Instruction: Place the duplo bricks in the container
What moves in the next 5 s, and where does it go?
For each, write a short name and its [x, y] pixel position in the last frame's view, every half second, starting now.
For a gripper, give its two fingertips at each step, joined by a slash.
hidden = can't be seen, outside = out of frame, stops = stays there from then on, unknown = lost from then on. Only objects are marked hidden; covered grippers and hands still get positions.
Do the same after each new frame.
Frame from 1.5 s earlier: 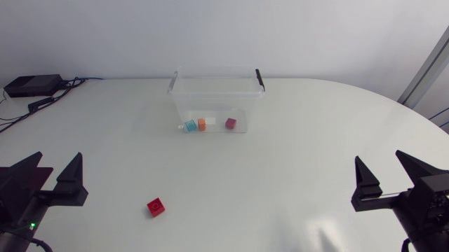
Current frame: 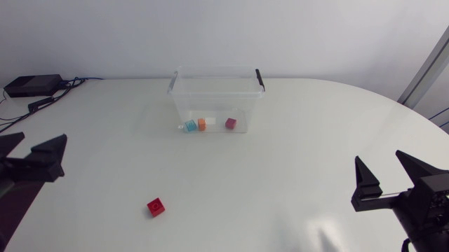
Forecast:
red duplo brick: [156, 207] [156, 207] [156, 207] [156, 207] [156, 207] [155, 196] [153, 169] [161, 107] [178, 79] [197, 95] [217, 119]
robot's left gripper: [28, 138]/[73, 141] [55, 153]/[93, 171] [106, 177]/[131, 205] [135, 191]/[152, 219] [144, 198]/[159, 225] [153, 201]/[161, 215] [153, 185]/[159, 193] [156, 97]/[165, 102] [176, 76]/[184, 80] [185, 78]/[202, 87] [143, 59]/[169, 71]

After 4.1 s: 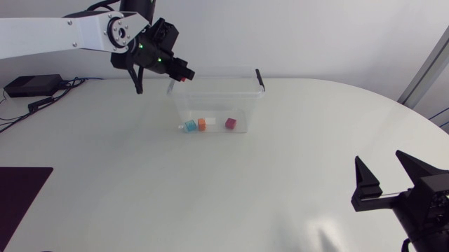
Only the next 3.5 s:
red duplo brick: [182, 76] [201, 100] [221, 124] stops
robot's left gripper: [180, 74]/[188, 77] [182, 77]/[202, 87] [128, 52]/[157, 64] [65, 49]/[106, 62] outside/[56, 95] outside/[36, 138] [29, 140]/[77, 147] [58, 156]/[97, 159]

